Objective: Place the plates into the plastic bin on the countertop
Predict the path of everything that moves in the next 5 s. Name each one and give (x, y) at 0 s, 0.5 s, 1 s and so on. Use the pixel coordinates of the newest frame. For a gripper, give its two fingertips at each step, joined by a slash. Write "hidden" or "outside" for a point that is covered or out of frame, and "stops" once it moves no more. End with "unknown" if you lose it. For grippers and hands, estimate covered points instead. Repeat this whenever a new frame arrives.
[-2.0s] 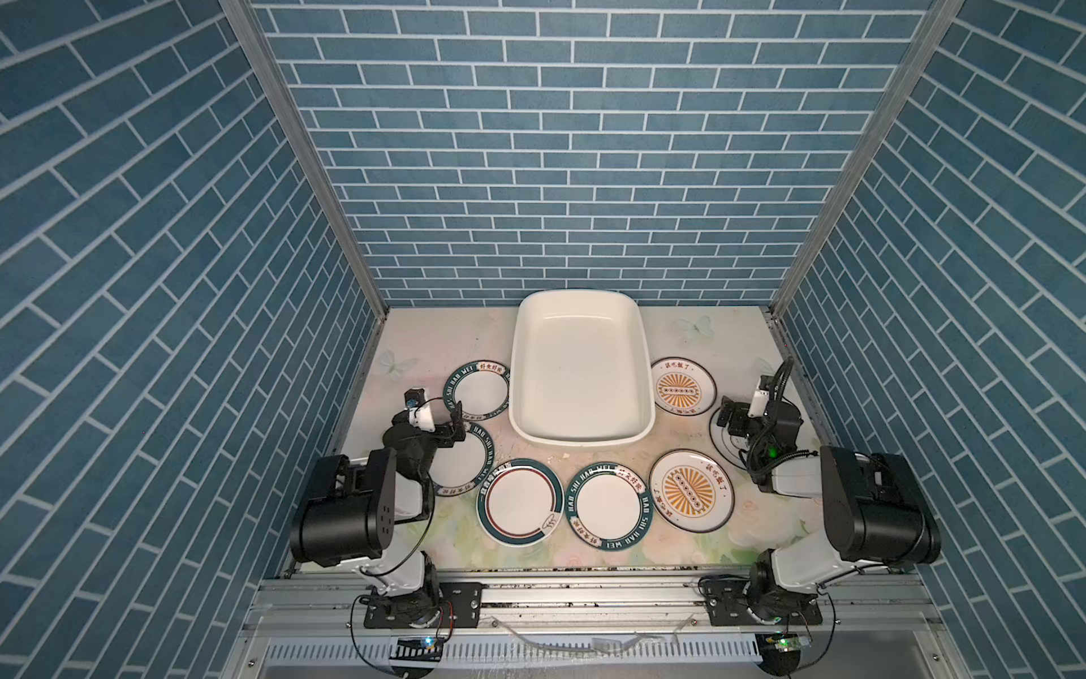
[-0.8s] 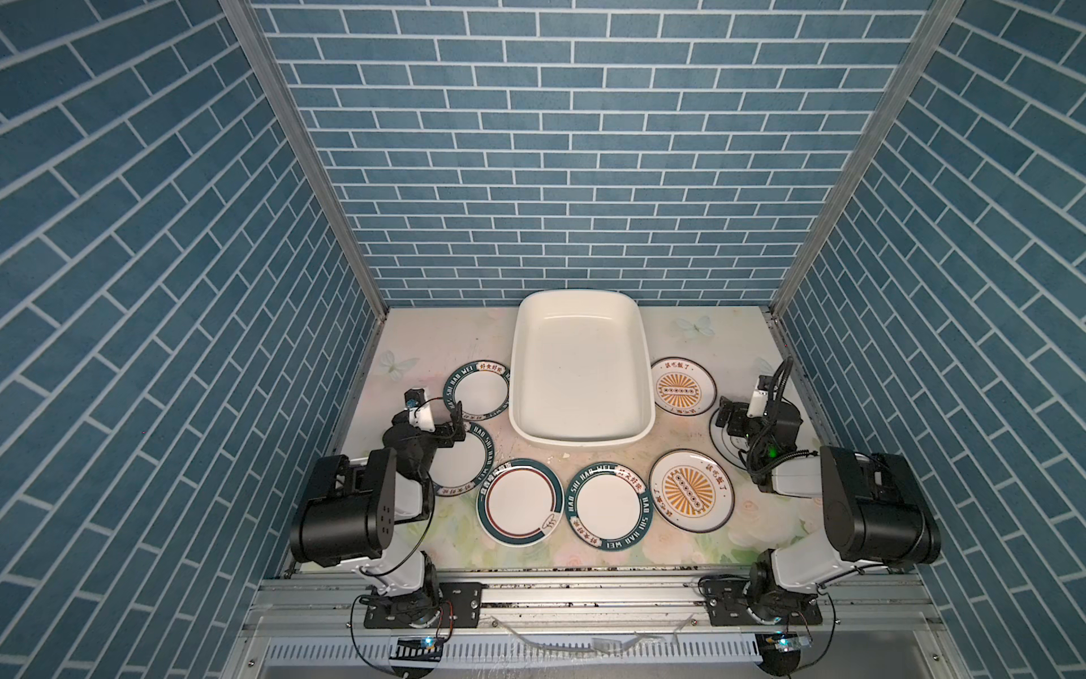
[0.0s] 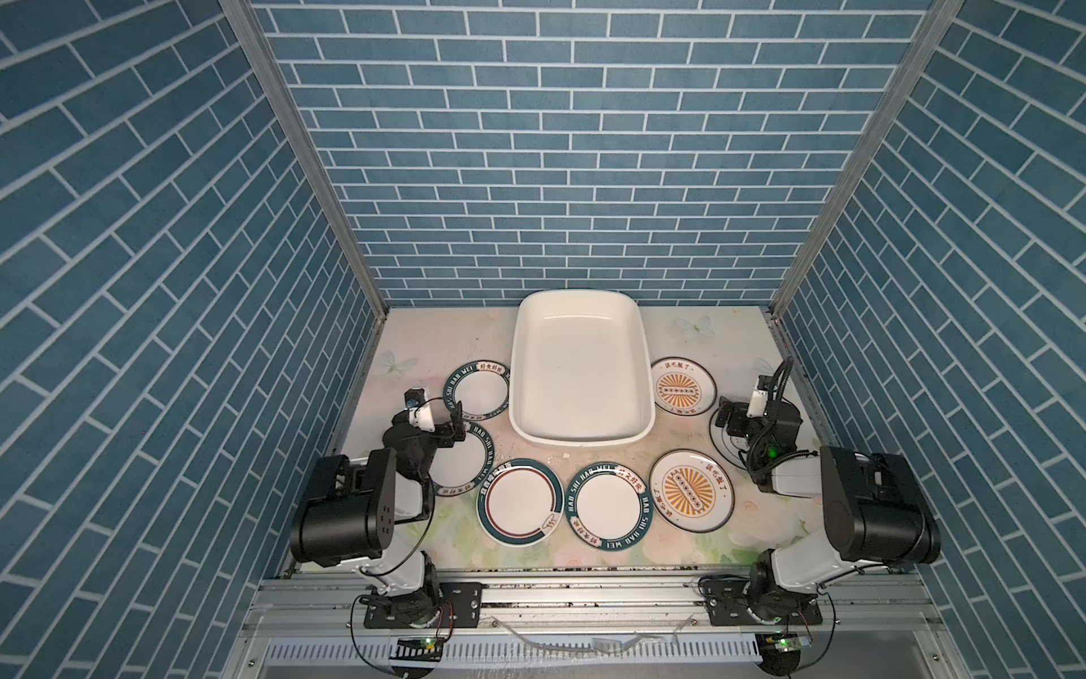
robot's left gripper: (419, 405)/(460, 404) (419, 405)/(460, 404) (430, 392)/(470, 396) (418, 351)/(462, 358) (419, 359)/(462, 368) (496, 392)/(519, 418) (513, 405)/(533, 433) (517, 408)/(536, 435) stops
robot's right gripper: (722, 399)/(761, 405) (728, 399)/(768, 406) (740, 369)/(780, 381) (712, 359)/(738, 378) (715, 344)/(742, 365) (722, 349)/(741, 367) (718, 362)/(731, 378) (714, 373)/(724, 386) (712, 375)/(721, 386) (707, 381)/(714, 389) (704, 384)/(710, 390)

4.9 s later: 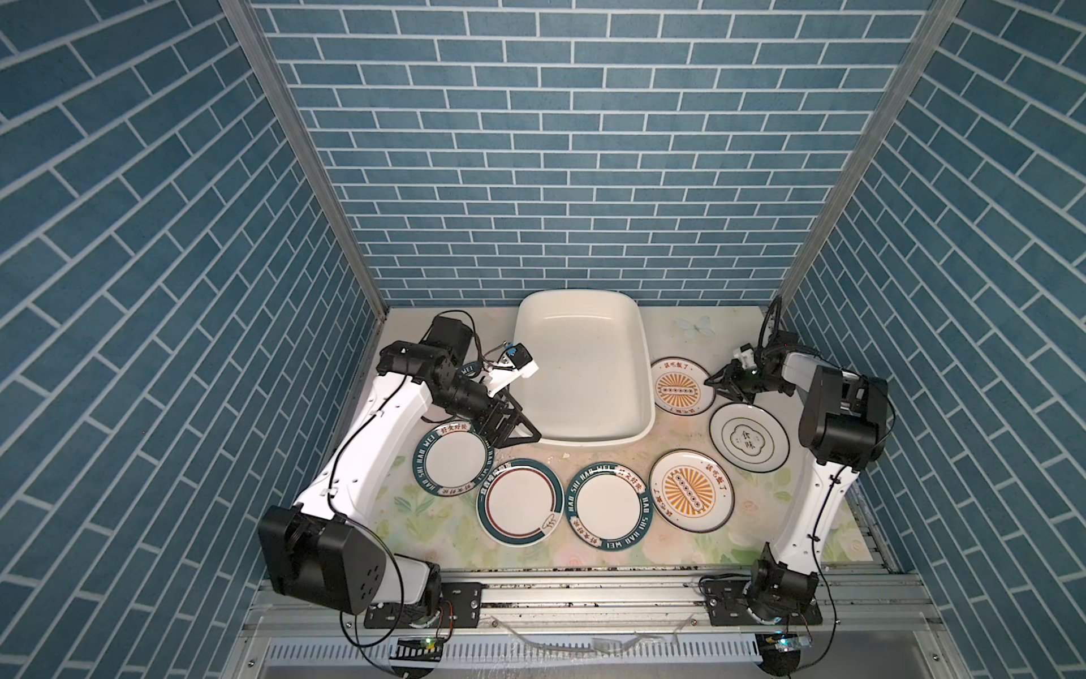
small orange sunburst plate: (680, 385) (680, 381) (679, 375) (690, 357) (699, 337) (672, 330) (603, 332) (573, 330) (567, 327) stops
robot's left gripper: (521, 411)/(539, 437) (522, 412)/(539, 438) (522, 412)/(539, 438) (514, 400)/(537, 427) (502, 390)/(531, 416) (483, 376)/(520, 399) (477, 372)/(516, 396) (485, 373)/(522, 399) (495, 376)/(529, 403) stops
robot's right gripper: (704, 384)/(710, 390) (706, 386)/(709, 389) (707, 382)/(708, 383) (721, 365)/(721, 366) (738, 341)/(739, 341) (710, 322)/(711, 323) (627, 316)/(628, 316) (600, 332)/(601, 333) (592, 331)/(593, 331) (591, 333)/(591, 334) (589, 341)/(589, 341)

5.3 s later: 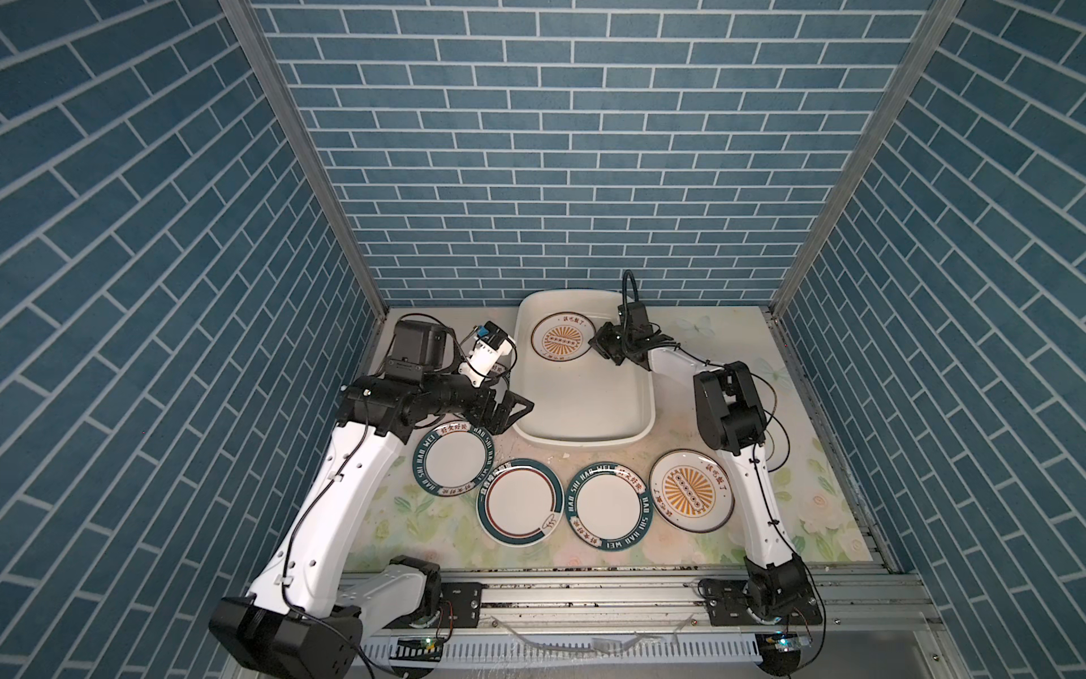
robot's right gripper: (588, 342)/(589, 342) (587, 341)/(590, 345) (586, 342)/(593, 350) (589, 341)/(598, 350) (607, 314)/(617, 322) (711, 379)/(724, 391) (760, 445)/(771, 463) (752, 478)/(760, 498) (753, 473)/(757, 491) (755, 467)/(757, 483) (756, 466)/(757, 480)

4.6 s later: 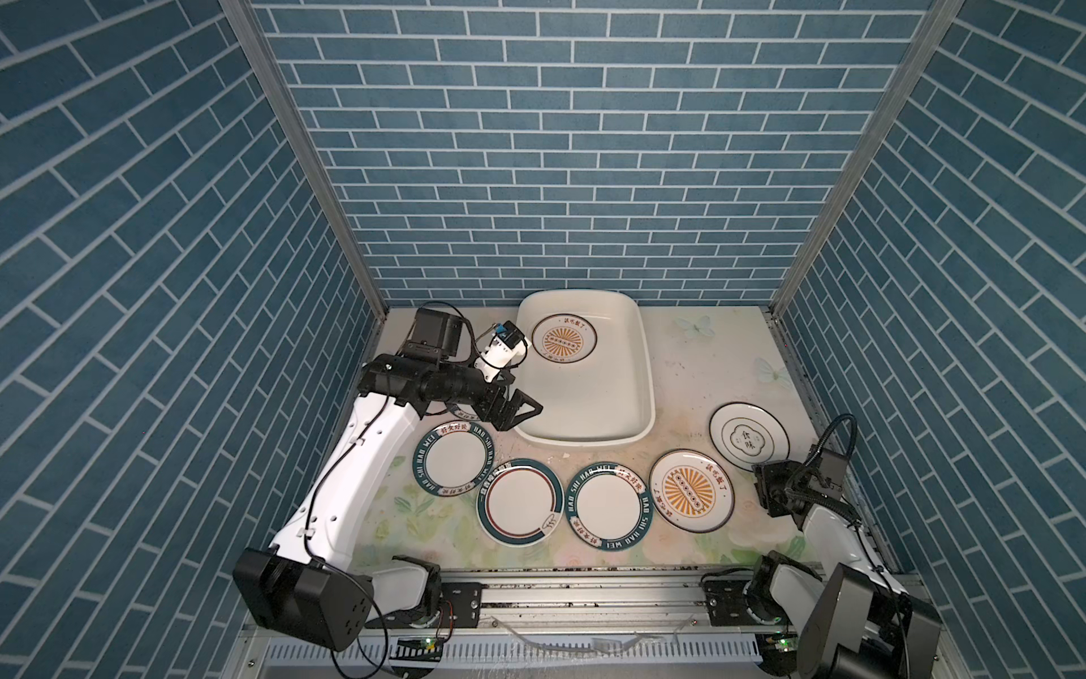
white plate with thin dark rim: (748, 436) (748, 436) (748, 436) (748, 433) (752, 421) (747, 395) (710, 361) (673, 327) (630, 314) (596, 317) (570, 321)
robot's left gripper: (515, 380)/(540, 409) (515, 378)/(541, 407) (515, 378)/(541, 407) (515, 377)/(541, 406) (514, 373)/(540, 403) (504, 368)/(535, 397) (489, 364)/(523, 395) (485, 369)/(520, 397) (487, 371)/(523, 397) (498, 377)/(531, 404) (502, 378)/(533, 406)
robot's right gripper: (755, 467)/(757, 483) (756, 466)/(758, 479) (757, 468)/(758, 475) (759, 464)/(760, 465) (765, 456)/(765, 457) (777, 429)/(777, 430) (764, 389)/(764, 390) (713, 341)/(713, 341) (645, 320)/(646, 321) (602, 327)/(603, 327) (593, 331)/(594, 332)

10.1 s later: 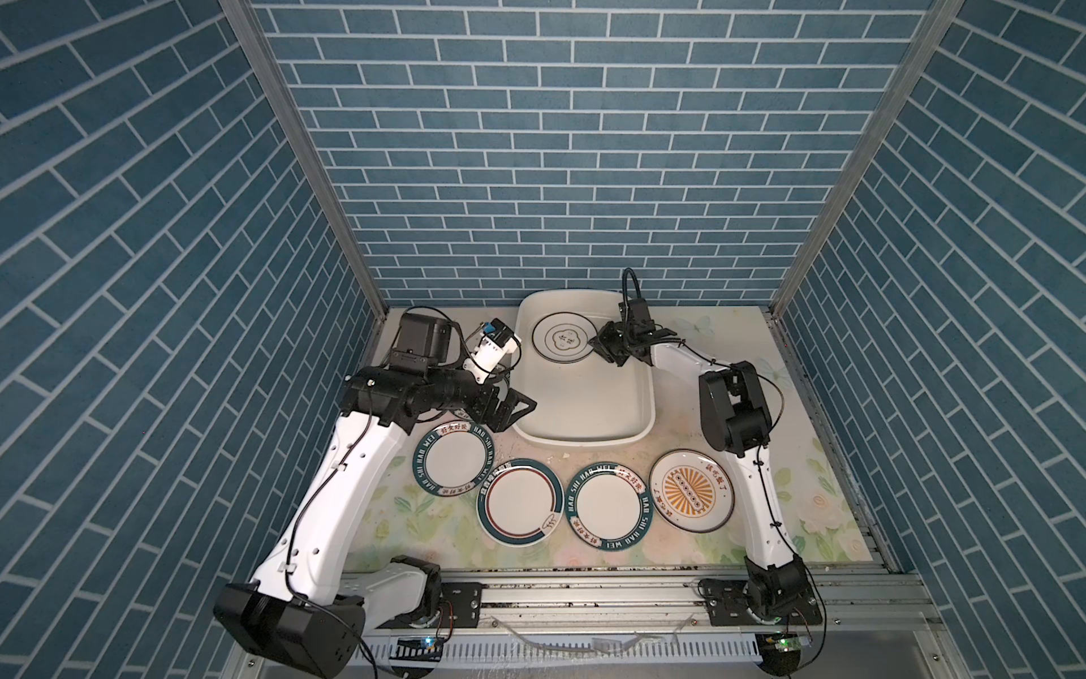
orange sunburst plate: (691, 491) (691, 491) (691, 491) (691, 491) (691, 491) (691, 491) (691, 491) (690, 488) (686, 478) (683, 472) (681, 468)
robot's right gripper: (589, 341)/(595, 348) (594, 342)/(600, 348) (626, 318)/(634, 322) (712, 427)/(728, 439) (721, 488)/(739, 506) (711, 516)/(730, 536) (703, 515)/(720, 536) (700, 510)/(713, 528) (699, 499)/(707, 514) (699, 492)/(705, 505) (700, 492)/(704, 501)

